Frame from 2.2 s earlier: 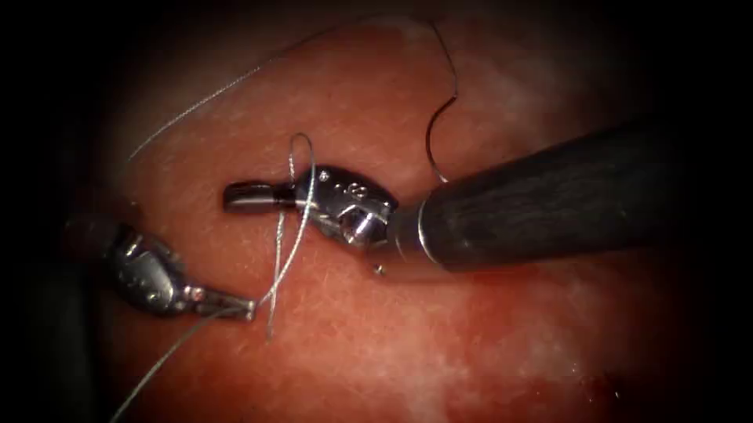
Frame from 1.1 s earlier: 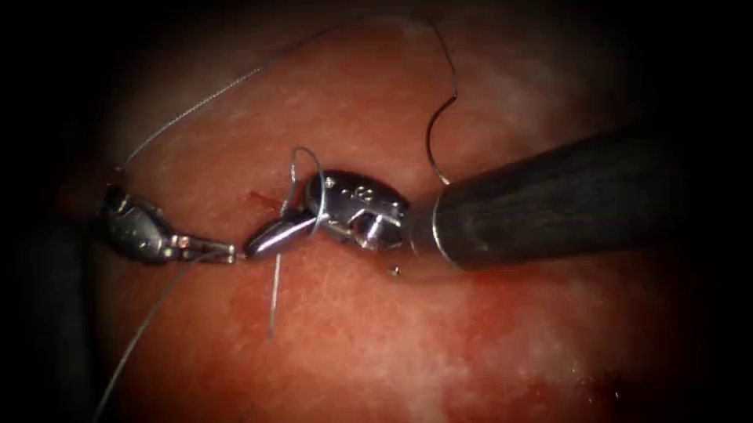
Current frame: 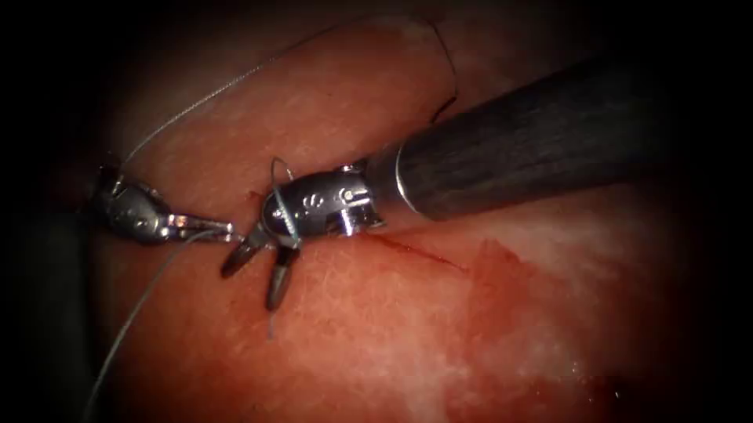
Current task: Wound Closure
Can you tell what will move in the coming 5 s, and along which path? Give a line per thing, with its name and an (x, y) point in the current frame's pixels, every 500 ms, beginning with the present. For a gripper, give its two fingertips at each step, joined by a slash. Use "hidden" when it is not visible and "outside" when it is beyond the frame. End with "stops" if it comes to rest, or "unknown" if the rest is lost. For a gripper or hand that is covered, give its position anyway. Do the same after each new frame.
long suture thread: (208, 190) (208, 190) (207, 192) (207, 196) (209, 206) (206, 211) (206, 211) (206, 211) (206, 211) (205, 206) (203, 196)
short suture thread piece: (275, 286) (275, 286) (278, 277) (283, 265) (298, 237) (295, 233) (301, 183) (306, 175) (310, 166) (315, 161) (321, 159)
left gripper: (232, 227)/(231, 239) (231, 228)/(229, 240) (226, 229)/(225, 240) (221, 267)/(219, 279) (209, 357)/(206, 369) (192, 414)/(188, 421) outside outside outside outside outside
right gripper: (224, 276)/(272, 309) (248, 281)/(300, 308) (266, 303)/(273, 307) (273, 288)/(279, 293) (284, 250)/(289, 260) (280, 244)/(287, 254) (295, 180)/(302, 189) (293, 170)/(299, 180) (295, 160)/(300, 171) (296, 155)/(296, 173) (295, 154)/(291, 183)

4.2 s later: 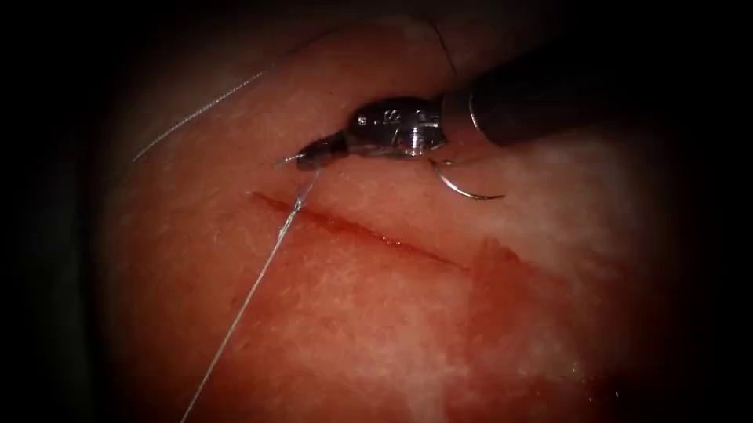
long suture thread: (206, 211) (204, 202) (202, 192) (200, 182) (206, 174) (216, 176) (222, 186) (225, 192) stops
short suture thread piece: (312, 162) (318, 160) (324, 158) (329, 156) (329, 156) (329, 156) (329, 156) (329, 156) (327, 157) (325, 157) (323, 148)
left gripper: outside outside outside (211, 222)/(208, 241) (263, 155)/(261, 172) (293, 133)/(291, 146) (293, 166)/(291, 178) (292, 193)/(289, 205) (292, 205)/(289, 217) (292, 217)/(289, 229) (281, 226)/(279, 237)
right gripper: (296, 156)/(300, 167) (296, 155)/(294, 177) (295, 153)/(288, 187) (294, 152)/(282, 197) (232, 207)/(232, 217) (219, 220)/(219, 231) (246, 204)/(244, 215) (291, 171)/(287, 182) (299, 164)/(298, 175) (306, 157)/(309, 167) (301, 145)/(301, 155)

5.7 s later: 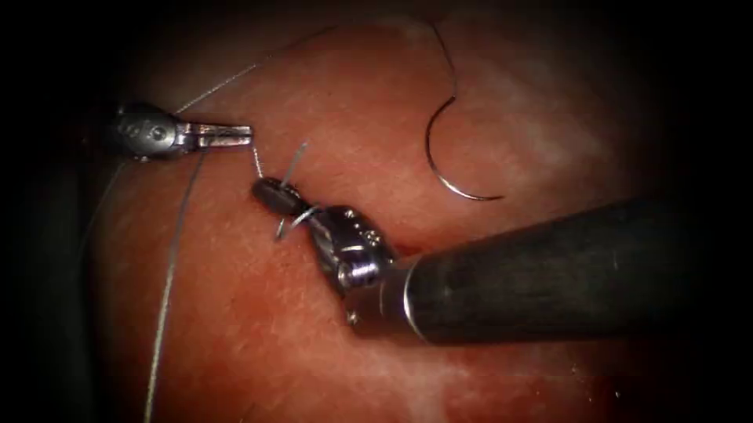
long suture thread: (212, 182) (214, 167) (215, 158) (217, 154) (222, 153) (227, 153) (229, 153) (229, 154) (221, 151) (208, 147) (198, 147)
short suture thread piece: (286, 183) (295, 213) (286, 237) (275, 250) (267, 259) (257, 273) (257, 285) (265, 295) (278, 299) (288, 298) (290, 295)
left gripper: (252, 129)/(252, 142) (256, 55)/(258, 66) outside outside outside outside outside outside outside (189, 35)/(189, 46) (182, 64)/(182, 79)
right gripper: (258, 182)/(253, 192) (278, 212)/(274, 224) (272, 233)/(267, 244) (258, 246)/(255, 257) (246, 255)/(245, 266) (238, 266)/(236, 277) (238, 276)/(237, 288) (245, 268)/(233, 308) (277, 248)/(252, 309) (296, 216)/(263, 277) (271, 167)/(237, 222)

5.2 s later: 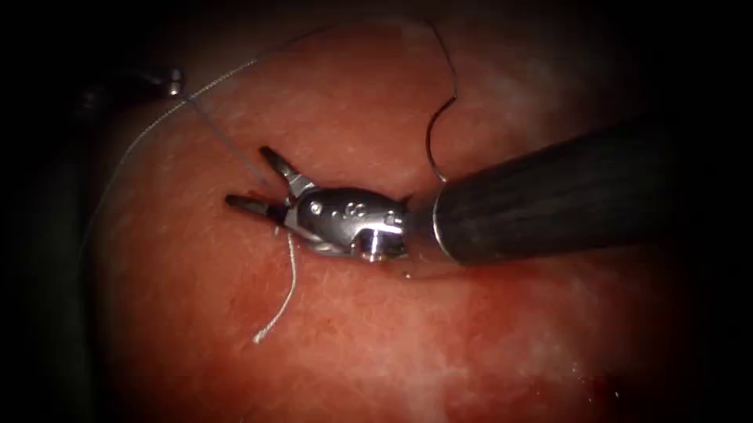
long suture thread: (194, 147) (194, 149) (194, 151) (207, 167) (240, 204) (226, 203) (239, 210) stops
short suture thread piece: (291, 294) (293, 294) (296, 295) (298, 295) (298, 295) (298, 295) (298, 295) (298, 294) (301, 292) (309, 286) (283, 258)
left gripper: (179, 75)/(179, 92) (182, 83)/(182, 100) (186, 91)/(186, 108) (231, 165)/(231, 180) (338, 339)/(338, 348) (295, 292)/(270, 414) (290, 303)/(291, 375) (285, 290)/(302, 342) (281, 310)/(295, 347) (285, 326)/(285, 332) (259, 283)/(260, 290)
right gripper: (261, 148)/(226, 200) (264, 150)/(234, 197) (267, 153)/(242, 193) (321, 151)/(297, 192) (454, 145)/(422, 192) (447, 155)/(413, 204) (435, 162)/(401, 210) (429, 166)/(395, 215) (424, 168)/(390, 218) (413, 169)/(377, 221) (352, 192)/(324, 250)

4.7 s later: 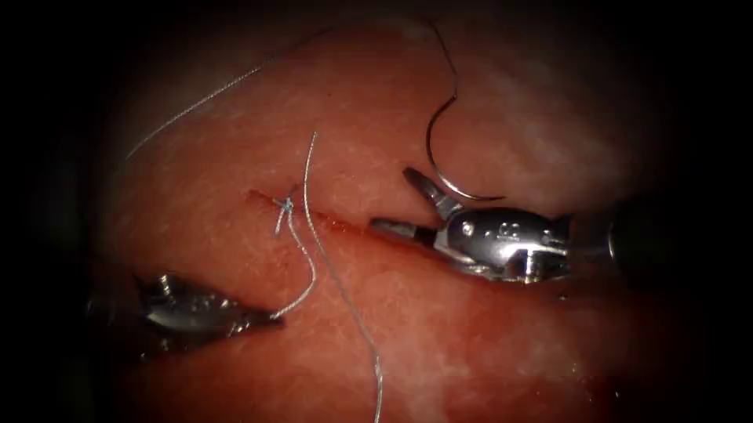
short suture thread piece: (312, 283) (264, 241) (270, 241) (275, 241) (273, 239) (280, 235) (275, 238) (236, 274) (190, 317) (160, 328) (189, 306)
left gripper: (284, 317)/(284, 323) (242, 261)/(244, 268) (248, 264)/(249, 270) (253, 269)/(254, 276) (256, 276)/(257, 283) (256, 279)/(258, 287) (247, 282)/(248, 290) (203, 302)/(203, 309) (150, 326)/(149, 333) (113, 327)/(111, 333) (108, 302)/(117, 332)
right gripper: (406, 169)/(369, 223) (315, 208)/(293, 268) (271, 197)/(253, 256) (247, 193)/(232, 250) (235, 191)/(222, 248) (228, 212)/(224, 234) (233, 207)/(230, 224) (248, 193)/(239, 228) (265, 181)/(250, 233) (280, 170)/(261, 237) (292, 173)/(272, 241)

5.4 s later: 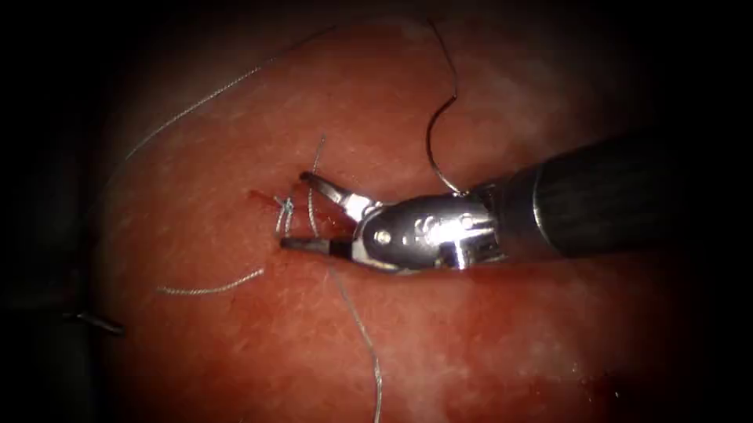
curved suture needle: (441, 161) (441, 161) (441, 161) (441, 161) (441, 161) (442, 162) (445, 163) (441, 167) (425, 171) (404, 192) (389, 226)
left gripper: (104, 282)/(122, 331) outside (232, 265)/(240, 336) (351, 235)/(361, 311) (399, 181)/(421, 261) (430, 169)/(452, 241) (449, 184)/(464, 242) (466, 198)/(474, 231) (470, 206)/(472, 214) (457, 236)/(455, 249) (448, 283)/(441, 300)
right gripper: (301, 175)/(281, 243) (309, 180)/(288, 247) (350, 188)/(327, 256) (412, 187)/(388, 255) (469, 175)/(443, 242) (516, 172)/(490, 237) (558, 175)/(532, 240) (579, 177)/(554, 240) (572, 179)/(549, 243) (560, 174)/(544, 237) (545, 161)/(537, 222)

